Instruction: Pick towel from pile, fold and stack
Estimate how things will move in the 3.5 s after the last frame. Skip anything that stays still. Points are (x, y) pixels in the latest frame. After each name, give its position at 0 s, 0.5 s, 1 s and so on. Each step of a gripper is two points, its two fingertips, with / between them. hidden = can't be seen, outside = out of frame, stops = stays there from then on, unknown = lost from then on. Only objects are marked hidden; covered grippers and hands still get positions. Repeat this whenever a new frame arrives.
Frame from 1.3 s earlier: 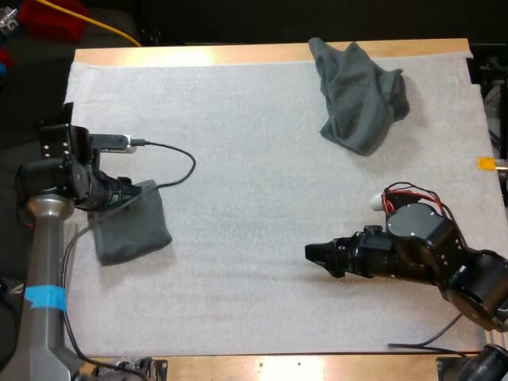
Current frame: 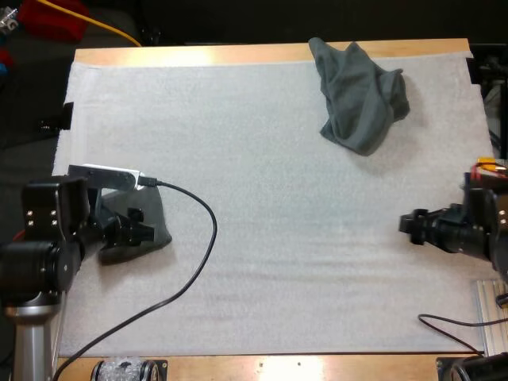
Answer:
robot's left gripper: (101, 209)/(144, 206) (95, 222)/(139, 220) (79, 252)/(127, 252) (66, 309)/(116, 311) (84, 341)/(131, 348) (87, 328)/(134, 334) (79, 282)/(126, 283) (99, 277)/(141, 277)
robot's right gripper: (406, 222)/(442, 216) (459, 231)/(502, 226) (486, 247)/outside (502, 276)/outside outside outside (488, 271)/outside (472, 277)/outside

